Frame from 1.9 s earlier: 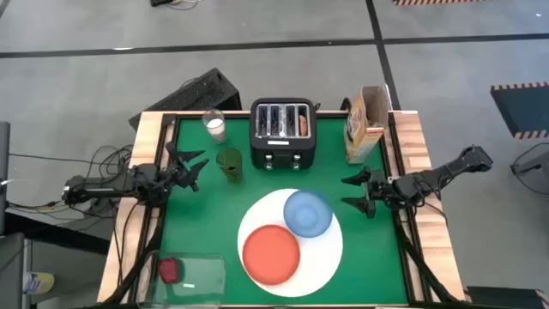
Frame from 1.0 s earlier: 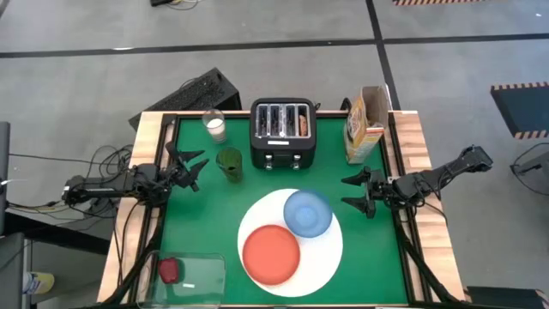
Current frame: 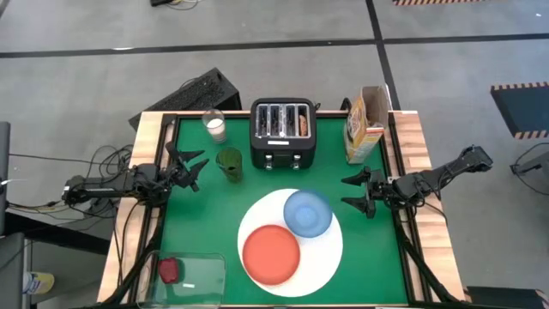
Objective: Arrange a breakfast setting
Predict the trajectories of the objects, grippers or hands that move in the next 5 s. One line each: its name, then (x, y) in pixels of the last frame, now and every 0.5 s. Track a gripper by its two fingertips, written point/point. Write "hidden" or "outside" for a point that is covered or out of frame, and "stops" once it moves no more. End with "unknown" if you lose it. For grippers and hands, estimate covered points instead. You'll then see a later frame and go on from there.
robot's left gripper: (205, 152)/(209, 160) (205, 152)/(209, 160) (205, 152)/(208, 160) (205, 152)/(208, 160) (200, 145)/(205, 153) (181, 129)/(187, 136) (184, 135)/(185, 141) (187, 141)/(186, 149) (185, 135)/(185, 141) stops

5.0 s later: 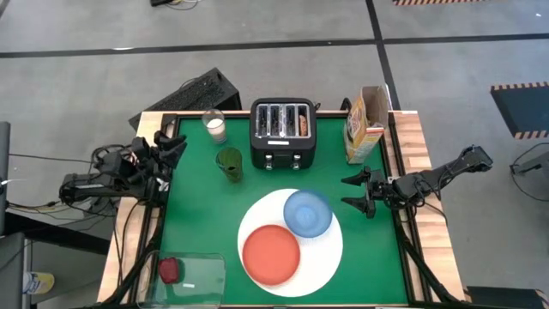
robot's left gripper: (186, 136)/(186, 142) (172, 123)/(173, 129) (179, 117)/(182, 123) (209, 135)/(213, 140) (210, 137)/(216, 138) (210, 153)/(218, 154) (205, 158)/(214, 158) (210, 163)/(219, 163) (212, 162)/(221, 162) stops
robot's right gripper: (342, 199)/(341, 181) (342, 199)/(341, 181) (343, 192)/(342, 178) (343, 185)/(341, 179) (343, 174)/(342, 174) stops

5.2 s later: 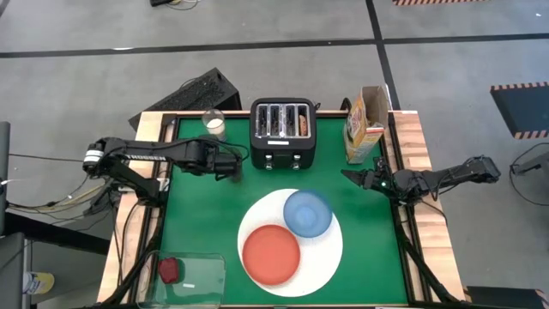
spoon with light blue handle: hidden hidden hidden hidden hidden hidden (231, 163) (230, 159) (229, 152) (236, 142) (269, 145)
robot's left gripper: (216, 159)/(220, 159) (220, 164)/(223, 164) (220, 162)/(222, 162) (222, 162)/(222, 162) (223, 160)/(223, 160) (224, 153)/(224, 153) (221, 147)/(221, 147) (218, 141)/(218, 141) (217, 137)/(217, 137) (221, 129)/(221, 129) (252, 125)/(252, 125)
robot's right gripper: (342, 171)/(342, 171) (342, 171)/(343, 171) (342, 171)/(343, 171) (342, 170)/(343, 171) (342, 170)/(343, 170) (342, 170)/(343, 170) (342, 170)/(343, 170) (342, 170)/(343, 170) (342, 170)/(343, 170) (353, 162)/(348, 158) (374, 155)/(362, 143)

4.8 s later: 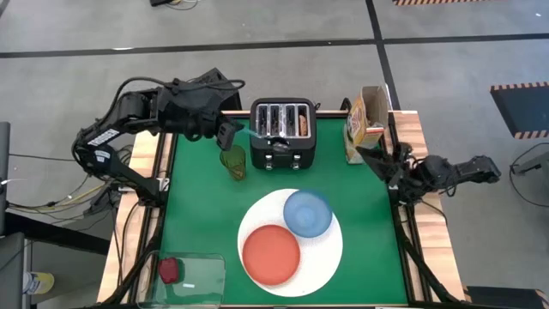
spoon with light blue handle: (261, 137) (280, 155) (278, 172) (276, 188) (274, 204) (274, 204) (275, 204) (276, 202) (283, 200) (304, 193) (329, 193)
robot's left gripper: (243, 125)/(243, 125) (268, 142)/(268, 142) (272, 170)/(272, 170) (267, 182)/(267, 182) (265, 187)/(265, 187) (265, 188)/(265, 188) (265, 187)/(265, 187) (267, 181)/(267, 181) (269, 172)/(269, 175) (268, 161)/(269, 169) (268, 156)/(269, 164)
robot's right gripper: (366, 157)/(357, 148) (366, 153)/(355, 140) (318, 174)/(316, 159) (283, 198)/(283, 182) (267, 207)/(269, 191) (268, 205)/(269, 192) (268, 202)/(269, 193) (268, 195)/(268, 195) (269, 195)/(269, 195) (295, 186)/(295, 186) (324, 183)/(324, 183)

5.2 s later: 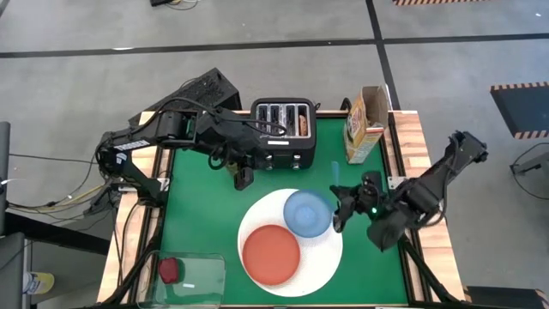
spoon with light blue handle: (337, 197) (348, 204) (368, 176) (360, 187) (348, 211) (343, 221) (339, 224) (337, 225) stops
robot's right gripper: (331, 188)/(331, 188) (341, 197)/(341, 197) (363, 162)/(364, 162) (355, 180)/(355, 180) (342, 204)/(342, 204) (337, 215)/(337, 215) (333, 216)/(333, 216) (330, 217)/(331, 218) (331, 222)/(333, 222) stops

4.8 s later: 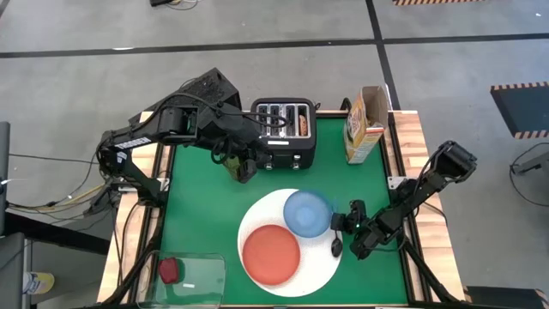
robot's left gripper: (267, 148)/(269, 156) (266, 143)/(269, 151) (262, 145)/(265, 153) (262, 145)/(265, 153) (247, 138)/(249, 146) (212, 145)/(213, 153) (211, 159)/(211, 165) (220, 164)/(220, 171) (200, 158)/(199, 166) (198, 155)/(198, 163) (201, 161)/(200, 168)
robot's right gripper: (330, 222)/(331, 223) (332, 222)/(333, 222) (335, 221)/(336, 221) (338, 220)/(339, 221) (338, 221)/(339, 222) (337, 220)/(339, 221) (339, 220)/(340, 220) (342, 207)/(343, 208) (341, 196)/(341, 196) (335, 180)/(335, 180) (331, 162)/(331, 161)

